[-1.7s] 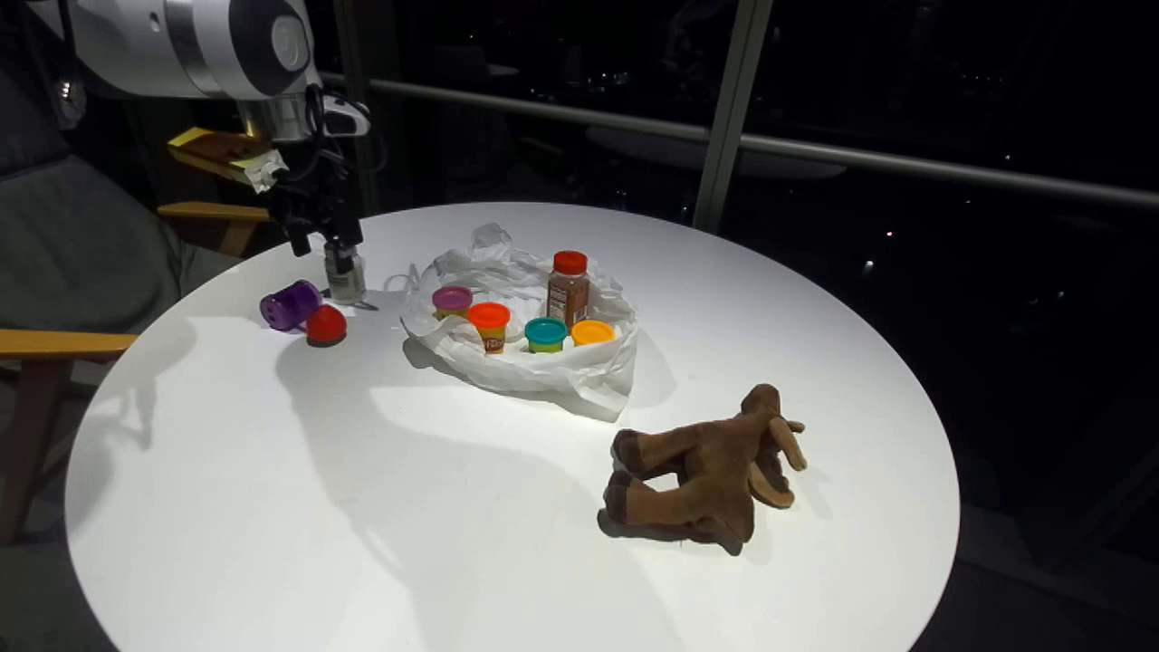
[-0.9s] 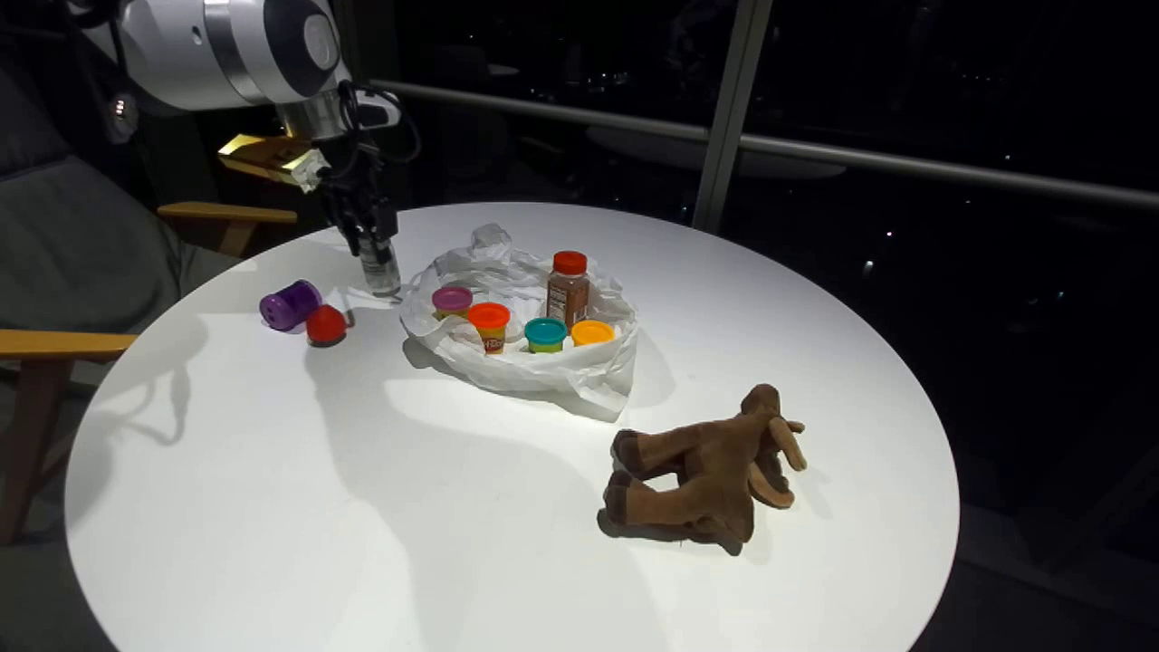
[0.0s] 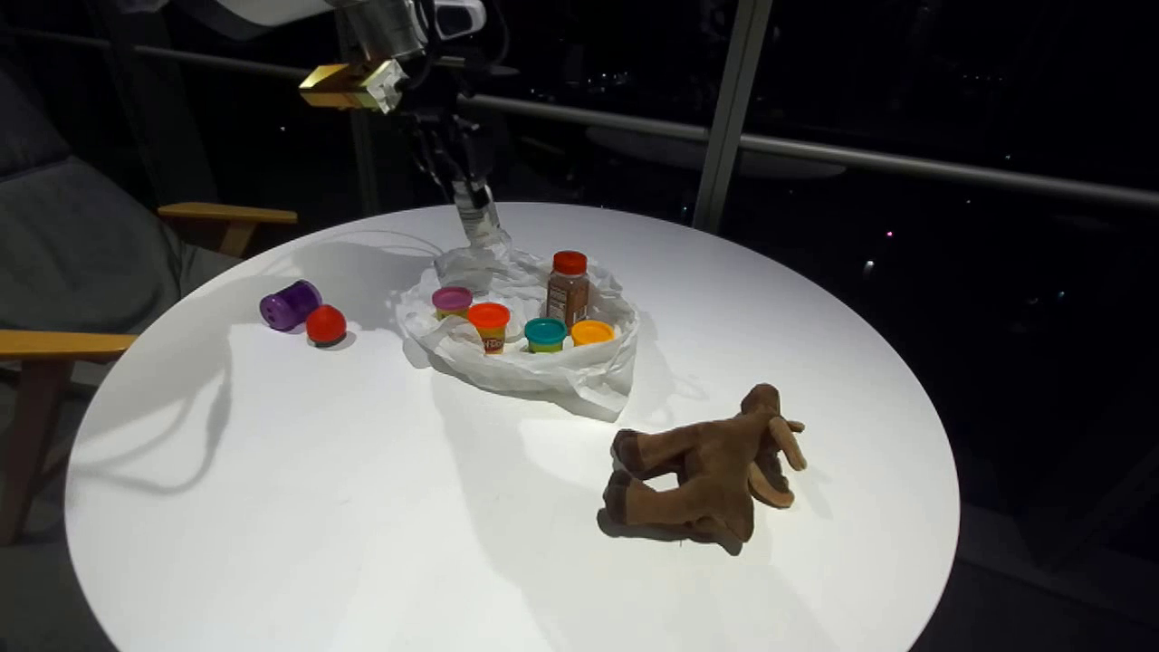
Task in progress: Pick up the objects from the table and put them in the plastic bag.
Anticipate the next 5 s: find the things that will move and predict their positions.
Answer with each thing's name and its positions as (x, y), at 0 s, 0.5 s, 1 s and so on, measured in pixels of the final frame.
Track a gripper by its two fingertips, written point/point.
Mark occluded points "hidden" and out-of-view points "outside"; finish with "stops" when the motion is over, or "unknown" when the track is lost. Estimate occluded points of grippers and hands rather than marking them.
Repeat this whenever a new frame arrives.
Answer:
small clear jar with white label: (478, 217) (493, 239) (494, 255) (494, 270) stops
gripper: (481, 203)/(457, 199) (504, 237)/(480, 230) (490, 265)/(468, 254) (501, 274)/(479, 263) (506, 269)/(471, 251) (470, 173)/(429, 158) (363, 221)/(316, 212) (302, 258)/(250, 243) (288, 287)/(233, 269) (292, 313)/(236, 295) (306, 305)/(251, 288)

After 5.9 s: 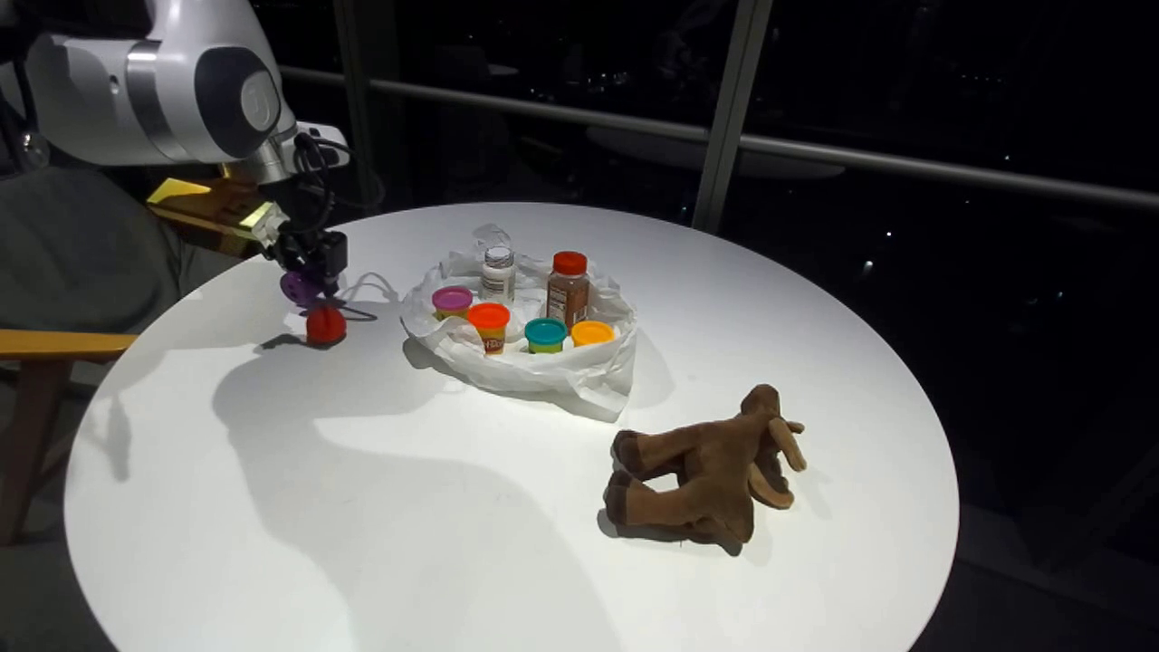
purple plastic cup: (306, 283) (403, 199) (514, 245) (521, 286) (518, 304) stops
gripper: (330, 291)/(303, 284) (428, 202)/(403, 196) (546, 261)/(521, 254) (545, 294)/(521, 285) (550, 284)/(511, 267) (534, 232)/(486, 215) (397, 237)/(346, 224) (324, 303)/(275, 283) (328, 332)/(278, 311) (355, 342)/(304, 324) (354, 343)/(326, 333)

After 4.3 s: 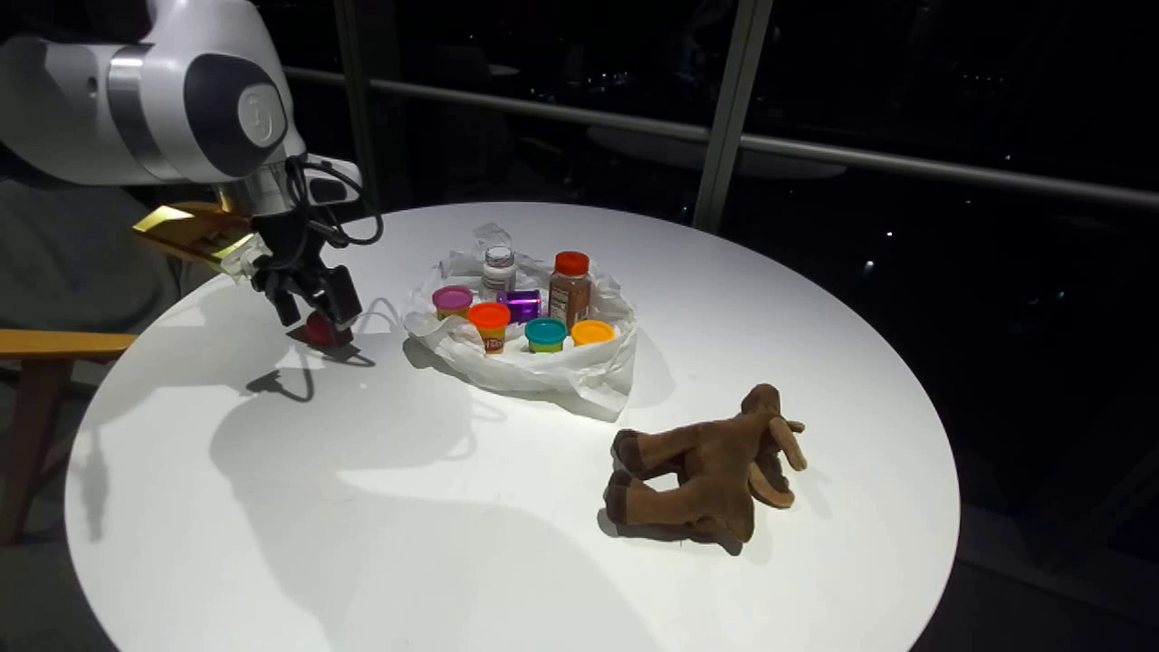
red toy strawberry: (324, 328) (330, 329) (375, 296) (460, 274) (554, 288) (552, 324) stops
spice bottle with red cap: (569, 292) (569, 292) (569, 292) (569, 292) (569, 292) (571, 292) (585, 303) (608, 328) stops
gripper: (342, 341)/(292, 322) (358, 342)/(317, 327) (362, 332)/(337, 323) (500, 250)/(477, 242) (576, 299)/(554, 289) (581, 298)/(547, 278) (634, 291)/(592, 265) (755, 304)/(681, 266) (792, 365)/(695, 321) (774, 430)/(684, 388) (807, 462)/(720, 425)

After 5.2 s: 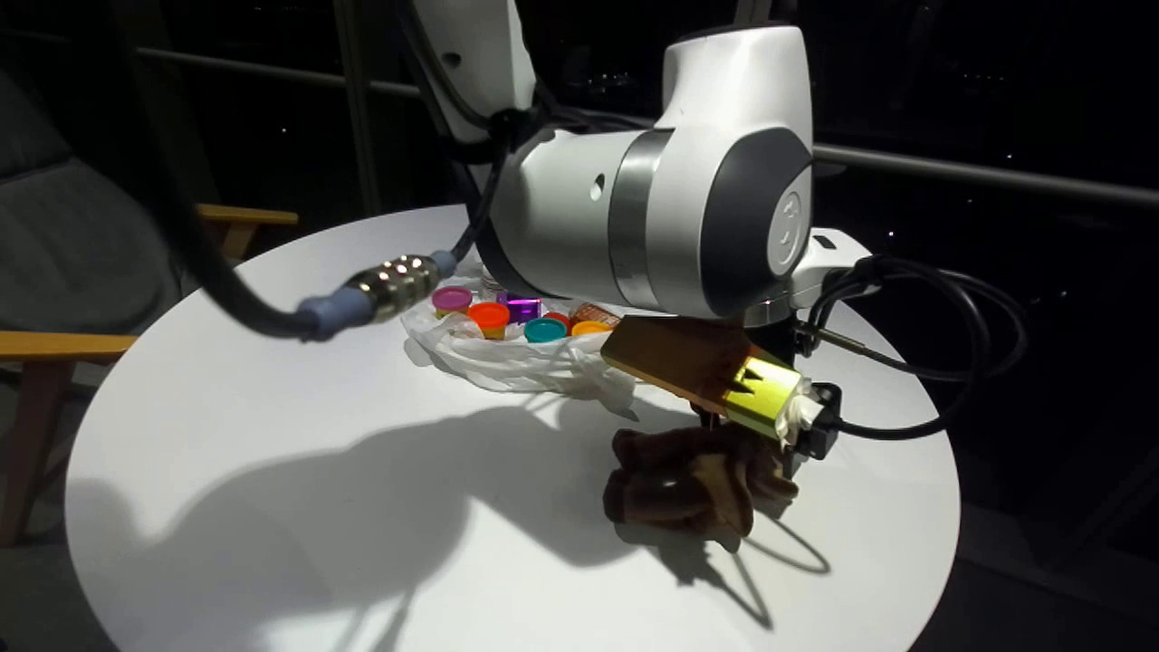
brown plush moose: (704, 471) (715, 478) (735, 418) (584, 269) (495, 238) (483, 269) (504, 303) (516, 294) stops
Play-Doh tub with red-orange lid: (489, 328) (489, 328) (489, 328) (489, 328) (490, 328) (481, 334) (486, 349) (494, 349) stops
gripper: (790, 470)/(713, 435) (764, 485)/(736, 469) (789, 378)/(775, 371) (621, 225)/(608, 223) (490, 181)/(478, 181) (484, 222)/(473, 224) (507, 264)/(496, 268) (517, 246)/(507, 250) (530, 258)/(492, 273) (559, 192)/(495, 216) (599, 97)/(528, 125)

